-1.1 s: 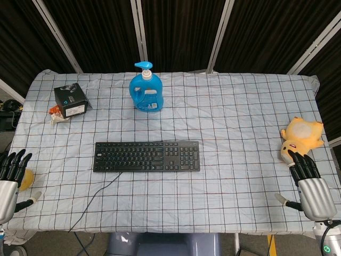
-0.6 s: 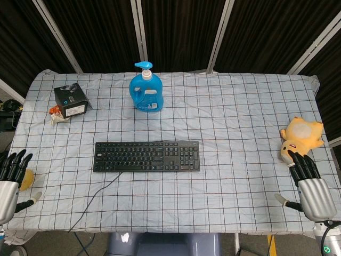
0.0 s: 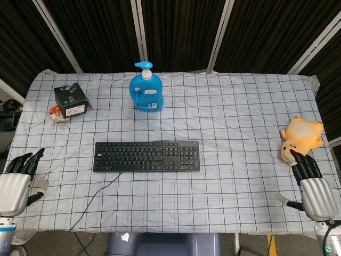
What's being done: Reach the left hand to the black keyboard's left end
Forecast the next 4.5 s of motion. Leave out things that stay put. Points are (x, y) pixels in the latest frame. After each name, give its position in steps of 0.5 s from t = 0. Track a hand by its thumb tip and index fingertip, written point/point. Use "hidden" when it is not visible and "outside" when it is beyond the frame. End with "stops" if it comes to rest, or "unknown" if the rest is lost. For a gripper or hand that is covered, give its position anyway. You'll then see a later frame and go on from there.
left robot hand: (47, 181)/(44, 149) (66, 168)/(75, 145) (91, 168)/(100, 150) (108, 172)/(116, 155) (112, 174)/(119, 156) (114, 174)/(121, 157) (115, 174)/(122, 157) (116, 174)/(123, 159) (116, 173)/(123, 156) (115, 170)/(123, 153)

